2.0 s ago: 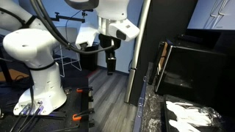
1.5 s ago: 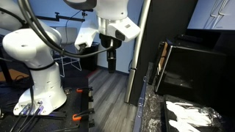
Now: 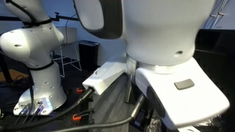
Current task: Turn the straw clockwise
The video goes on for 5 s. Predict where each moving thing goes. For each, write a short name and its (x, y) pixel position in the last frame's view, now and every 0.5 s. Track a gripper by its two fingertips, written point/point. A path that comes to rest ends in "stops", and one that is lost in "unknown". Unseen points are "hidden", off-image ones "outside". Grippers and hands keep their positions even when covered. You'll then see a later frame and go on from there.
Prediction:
gripper: outside/(150, 106) outside/(154, 124) outside/(156, 126) outside outside outside outside outside outside outside outside

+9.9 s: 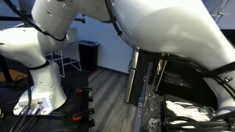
gripper: outside outside outside outside outside outside outside outside outside outside (159, 131)/outside

